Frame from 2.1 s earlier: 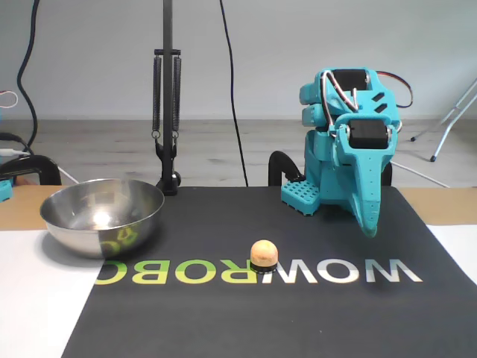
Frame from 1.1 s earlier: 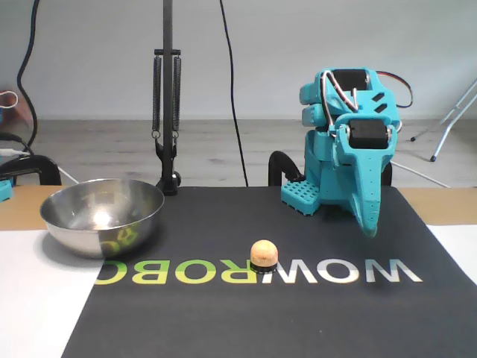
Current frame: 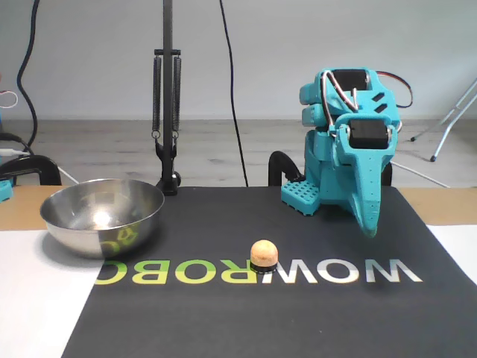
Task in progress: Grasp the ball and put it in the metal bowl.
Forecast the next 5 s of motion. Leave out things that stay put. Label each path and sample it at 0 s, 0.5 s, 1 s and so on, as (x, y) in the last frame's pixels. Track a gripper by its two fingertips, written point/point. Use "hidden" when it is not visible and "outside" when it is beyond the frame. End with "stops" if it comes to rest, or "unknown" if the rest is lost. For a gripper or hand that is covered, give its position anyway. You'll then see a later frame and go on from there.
gripper: (370, 231)/(370, 231) (370, 231)/(370, 231) (374, 232)/(374, 232) (369, 225)/(369, 225) (368, 173)/(368, 173) (370, 162)/(370, 162) (359, 176)/(359, 176) (341, 182)/(341, 182) (325, 188)/(325, 188) (314, 215)/(314, 215) (307, 227)/(307, 227)

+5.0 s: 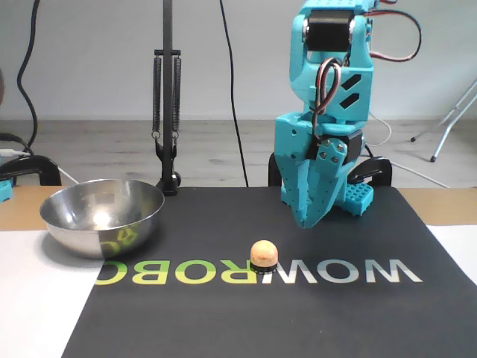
gripper: (307, 227)/(307, 227) (291, 223)/(291, 223) (276, 225)/(276, 225) (275, 226)/(275, 226) (266, 224)/(266, 224) (259, 226)/(259, 226) (258, 227)/(264, 230) (261, 230)/(277, 238) (261, 230)/(278, 238) (259, 230)/(284, 242) (257, 228)/(290, 245)

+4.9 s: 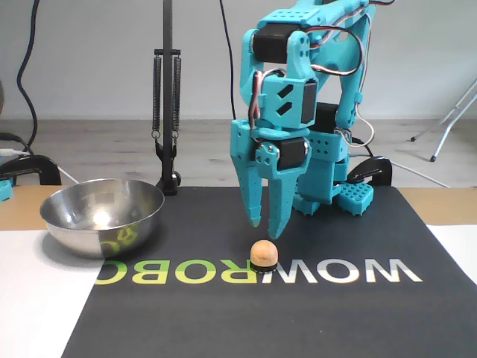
gripper: (256, 228)/(289, 245) (251, 227)/(282, 244) (247, 232)/(277, 250) (252, 234)/(283, 252) (252, 233)/(290, 255) (252, 233)/(290, 255) (256, 243)/(294, 266) (254, 245)/(293, 268) (254, 245)/(293, 268) (254, 245)/(293, 268) (254, 249)/(293, 273)

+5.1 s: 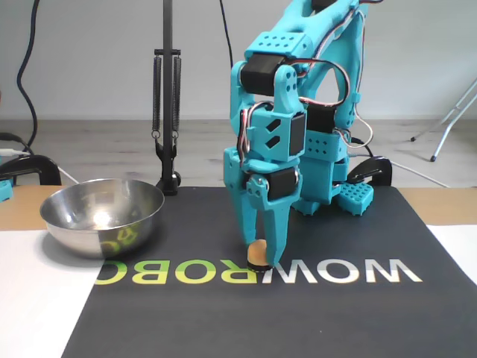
wooden ball with black base: (261, 256) (261, 256) (260, 255) (258, 249) (246, 217) (213, 189) (168, 181) (132, 187) (123, 194) (114, 200) (110, 207)
gripper: (253, 251)/(291, 275) (252, 252)/(291, 276) (252, 253)/(283, 272) (254, 250)/(285, 270) (241, 217)/(271, 235) (208, 185)/(230, 201) (164, 182)/(174, 198) (127, 185)/(125, 201) (117, 195)/(110, 213) (117, 201)/(90, 217) (113, 203)/(70, 211)

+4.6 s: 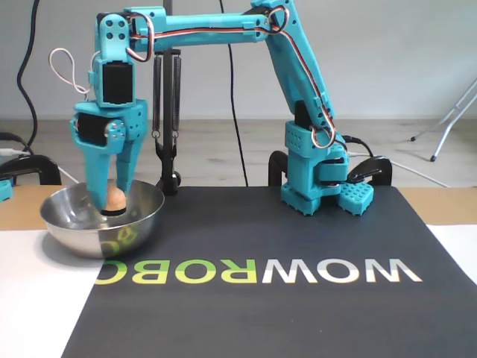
wooden ball with black base: (113, 201) (109, 208) (105, 215) (101, 221) (97, 227) (95, 230) stops
gripper: (118, 202)/(87, 216) (109, 204)/(64, 209) (114, 215)/(70, 223) (114, 215)/(63, 224) (114, 215)/(62, 224) (114, 214)/(111, 214) (130, 202)/(130, 202) (169, 196)/(169, 196) (266, 199)/(266, 199) (341, 223)/(340, 223) (373, 240)/(373, 240)

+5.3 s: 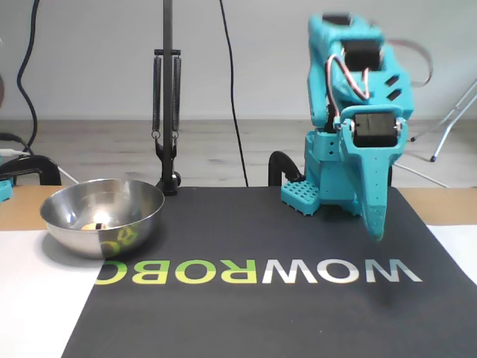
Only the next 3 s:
gripper: (377, 235)/(377, 235) (380, 216)/(380, 216) (369, 229)/(369, 229) (362, 234)/(362, 234) stops

